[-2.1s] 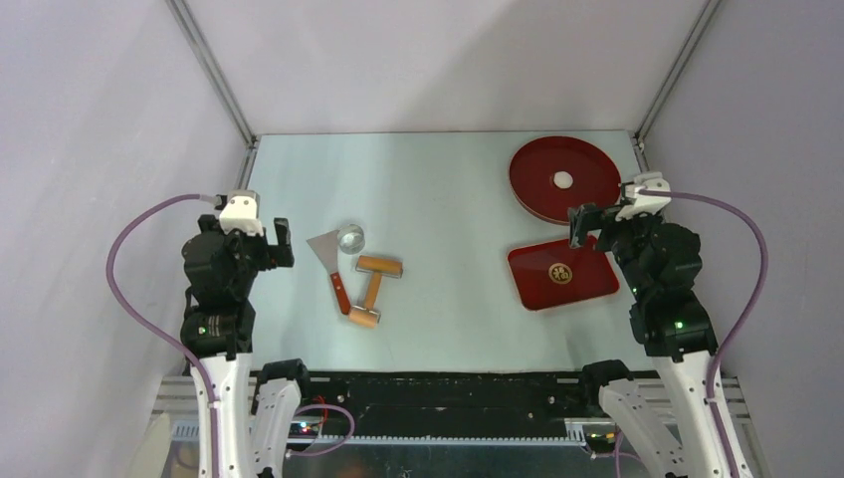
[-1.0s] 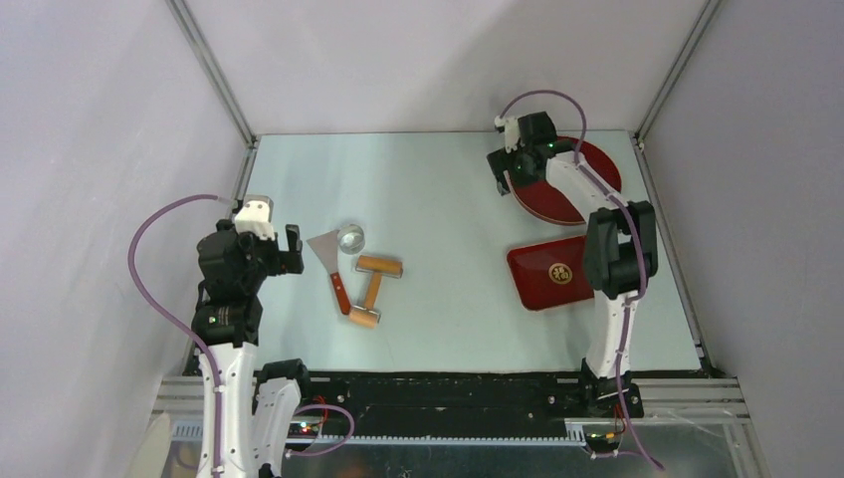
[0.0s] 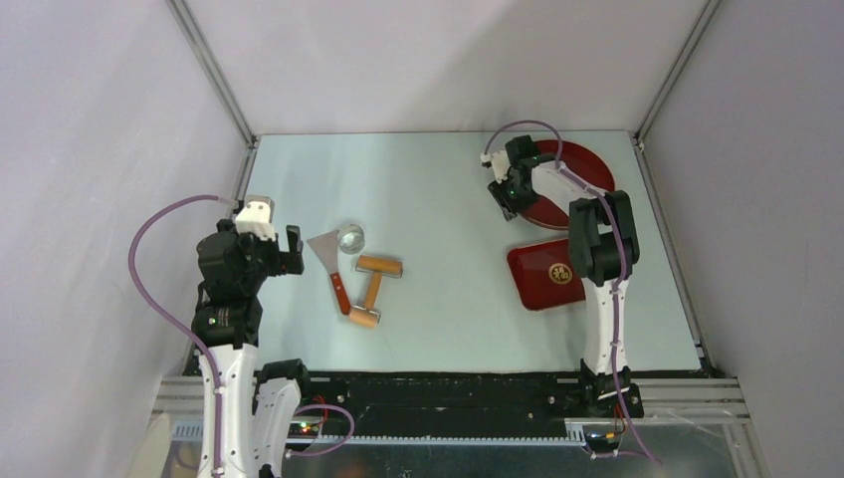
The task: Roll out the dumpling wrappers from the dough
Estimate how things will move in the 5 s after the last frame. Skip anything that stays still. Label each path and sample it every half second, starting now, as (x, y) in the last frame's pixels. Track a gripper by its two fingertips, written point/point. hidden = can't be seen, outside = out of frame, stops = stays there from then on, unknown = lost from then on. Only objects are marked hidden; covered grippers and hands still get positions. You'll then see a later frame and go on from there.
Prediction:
round red plate: (559, 184) (520, 201) (463, 243) (457, 252) (457, 253) (456, 255) (456, 255) (454, 256) stops
rectangular red tray: (562, 272) (563, 276) (558, 289) (570, 283) (585, 273) (599, 263) (607, 222) (582, 195) (557, 192) stops
double-ended wooden roller: (373, 289) (373, 289) (373, 289) (369, 293) (368, 297) (367, 300) stops
robot's left gripper: (258, 238)/(300, 242) (258, 239)/(301, 243) (258, 239)/(300, 243) (256, 238)/(299, 242) (255, 237)/(298, 241) (255, 237)/(298, 241) (255, 237)/(299, 241) (256, 238)/(299, 242) (255, 238)/(298, 242) (267, 235)/(309, 244) (342, 257)/(363, 288)
robot's right gripper: (507, 219)/(517, 212) (472, 244)/(480, 234) (451, 311)/(456, 294) (466, 304)/(476, 268) (526, 321)/(539, 287) (567, 296)/(584, 264) (598, 248)/(599, 245) (568, 233)/(568, 233) (556, 229)/(556, 229) (549, 221)/(559, 187) (519, 241)/(543, 207)

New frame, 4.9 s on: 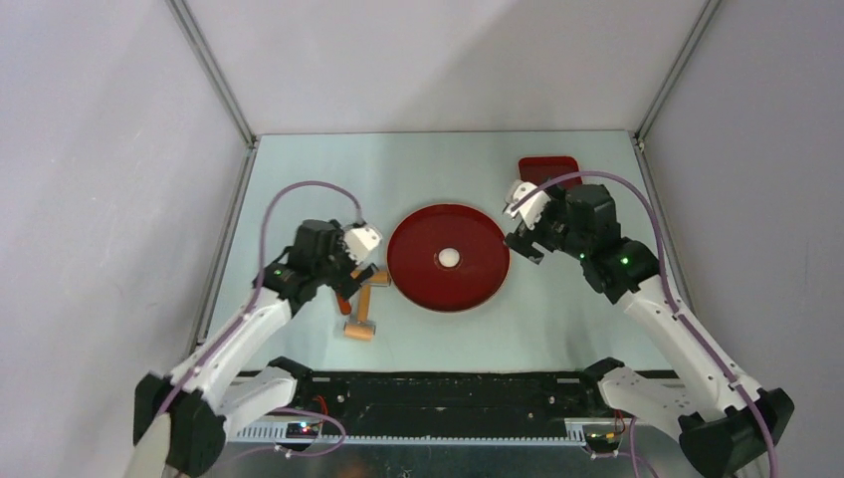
round red plate: (448, 257) (448, 257) (453, 255) (474, 247) stops
white dough ball: (448, 257) (448, 257) (454, 255) (473, 247) (476, 246) (476, 246) (476, 246) (476, 246) (476, 246) hidden (476, 246)
double-ended wooden roller: (363, 302) (369, 302) (372, 298) (379, 284) (380, 281) (380, 281) (380, 279) (377, 260) (380, 240) (399, 242) (398, 292)
robot's left gripper: (333, 250)/(358, 279) (346, 263)/(358, 296) (355, 265)/(360, 288) (356, 270)/(356, 270) (357, 255)/(363, 269) (363, 259)/(366, 266) (364, 260)/(367, 267) (362, 234)/(368, 241) (378, 229)/(383, 236) (403, 213)/(407, 220) (400, 250)/(402, 254)
robot's right gripper: (517, 235)/(540, 199) (516, 261)/(537, 229) (515, 261)/(537, 229) (510, 263)/(530, 230) (504, 268)/(522, 234) (504, 267)/(522, 234) (502, 269)/(520, 235) (468, 265)/(482, 230) (455, 271)/(462, 237) (449, 247)/(452, 215) (453, 250)/(457, 217)

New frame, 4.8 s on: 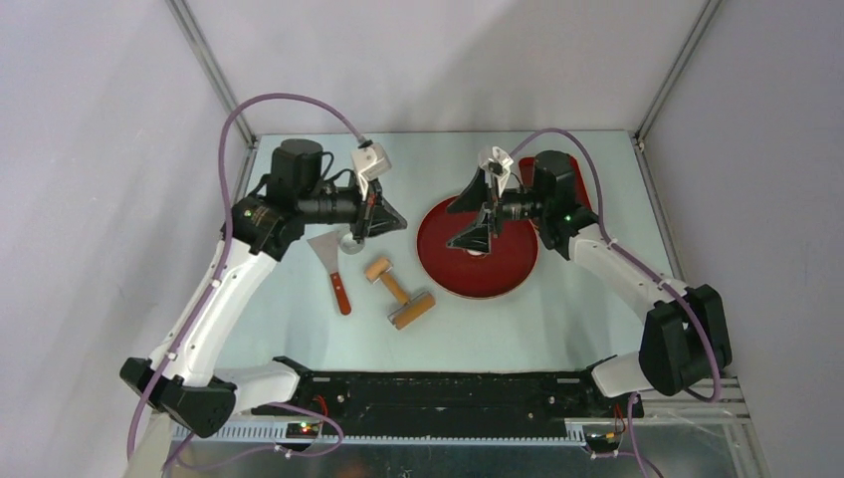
double-ended wooden roller: (398, 292) (398, 293) (397, 293) (398, 288) (395, 281) (393, 278) (391, 275) (390, 275) (392, 270) (394, 262) (393, 269)
robot's left gripper: (408, 224)/(408, 224) (379, 267)/(389, 279) (368, 268)/(379, 281) (369, 270)/(378, 280) (366, 262)/(375, 272) (355, 232)/(384, 252) (380, 259)/(407, 269) (378, 265)/(407, 271) (383, 276)/(403, 278) (393, 276)/(396, 277) (372, 277)/(385, 288)
robot's right gripper: (445, 242)/(445, 211) (479, 249)/(487, 213) (487, 256)/(497, 220) (488, 256)/(498, 220) (457, 270)/(463, 236) (474, 251)/(484, 217) (490, 243)/(502, 209) (491, 245)/(503, 211) (491, 248)/(502, 213) stops

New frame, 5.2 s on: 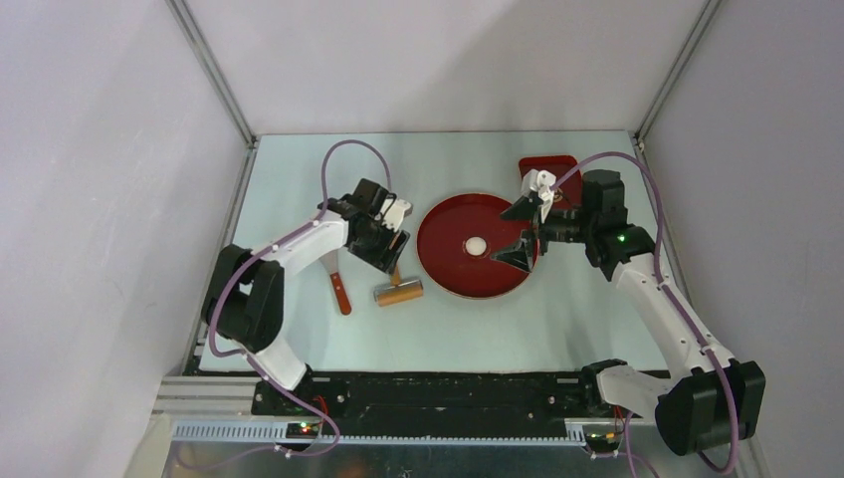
double-ended wooden roller: (393, 272) (392, 271) (385, 270) (378, 281) (397, 279) (410, 276) (412, 274) (415, 272) (427, 258) (445, 229) (446, 233)
robot's left gripper: (373, 261)/(393, 273) (383, 268)/(403, 274) (389, 267)/(392, 268) (377, 283)/(381, 286) (396, 266)/(399, 271) (411, 269)/(414, 275) (412, 265)/(415, 271) (413, 265)/(416, 271) (392, 228)/(414, 257) (400, 230)/(419, 245) (424, 235)/(433, 245)
robot's right gripper: (491, 253)/(499, 217) (493, 255)/(500, 218) (490, 261)/(495, 223) (482, 253)/(489, 220) (449, 230)/(459, 224) (424, 246)/(435, 244) (417, 260)/(426, 260) (417, 259)/(421, 260) (432, 245)/(436, 246) (453, 221)/(456, 220) (454, 223)/(457, 221)

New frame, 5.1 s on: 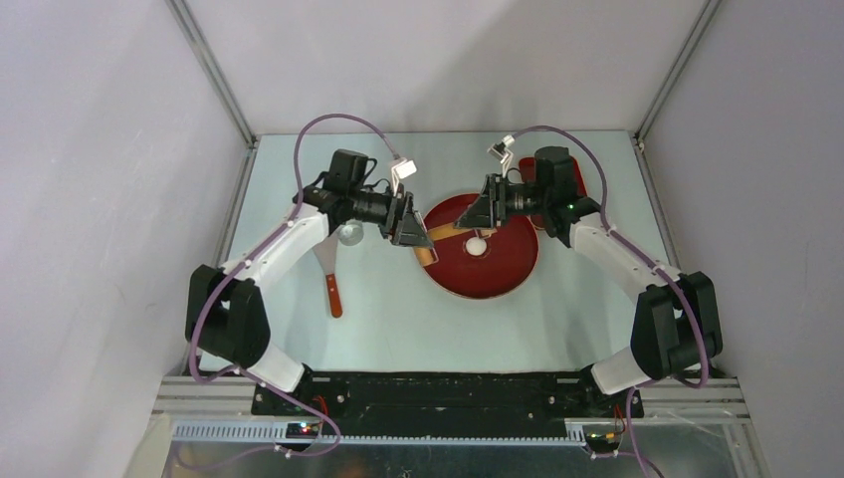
double-ended wooden roller: (446, 234) (443, 237) (444, 239) (444, 242) (443, 243) (440, 243) (442, 241) (460, 224) (479, 218) hidden hidden
robot's left gripper: (426, 236)/(434, 244) (432, 242)/(434, 246) (436, 244)/(438, 247) (438, 245)/(440, 249) (434, 243)/(436, 246) (434, 244)/(436, 248) (433, 244)/(435, 248) (394, 207)/(412, 218) (376, 219)/(404, 230) (393, 219)/(421, 232) (397, 230)/(424, 240)
robot's right gripper: (454, 224)/(456, 222) (452, 227)/(454, 226) (451, 229)/(453, 228) (450, 234)/(453, 227) (457, 241)/(458, 231) (451, 243)/(451, 236) (450, 243)/(450, 241) (475, 220)/(479, 213) (494, 230)/(499, 218) (487, 234)/(490, 223) (484, 247)/(486, 235)

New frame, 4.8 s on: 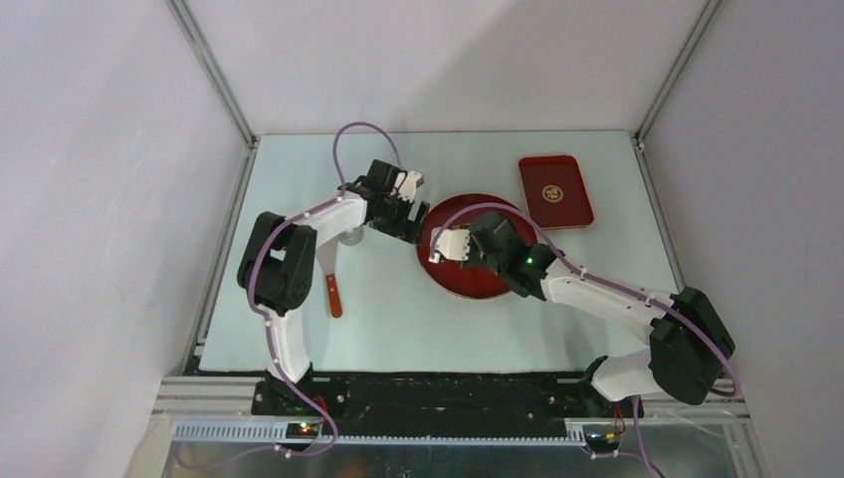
robot's left gripper: (395, 232)/(422, 242) (401, 231)/(427, 240) (406, 232)/(429, 240) (411, 232)/(427, 239) (414, 236)/(423, 239) stops
robot's right gripper: (484, 241)/(485, 230) (486, 252)/(488, 241) (485, 255)/(486, 243) (486, 257)/(486, 245) (486, 256)/(486, 244) (483, 248)/(485, 237) (479, 252)/(480, 241) (479, 253)/(480, 242) (483, 258)/(483, 247) (492, 269)/(491, 257) (489, 236)/(490, 224)

